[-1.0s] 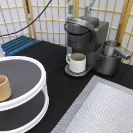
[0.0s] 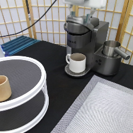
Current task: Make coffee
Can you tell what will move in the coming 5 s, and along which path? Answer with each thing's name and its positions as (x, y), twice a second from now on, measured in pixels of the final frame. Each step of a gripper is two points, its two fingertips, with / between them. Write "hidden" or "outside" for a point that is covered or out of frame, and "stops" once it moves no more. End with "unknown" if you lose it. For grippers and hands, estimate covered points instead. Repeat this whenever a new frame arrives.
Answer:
silver coffee maker lid handle: (79, 22) (80, 20) (80, 20) (80, 21) (79, 32) stops
robot gripper: (73, 20)/(88, 23) (74, 1)/(91, 1) (71, 0)/(89, 0) (70, 14)/(86, 16) (65, 30)/(79, 35) (64, 31)/(80, 38) (62, 29)/(80, 33) (60, 23)/(81, 25) (61, 21)/(81, 20) (65, 20)/(81, 17) (70, 16)/(82, 12)

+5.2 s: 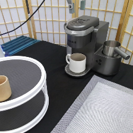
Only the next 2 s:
robot gripper: (72, 13)/(82, 10) (70, 18)/(81, 14) (68, 22)/(79, 18) (66, 27)/(77, 23) (66, 27)/(77, 22)

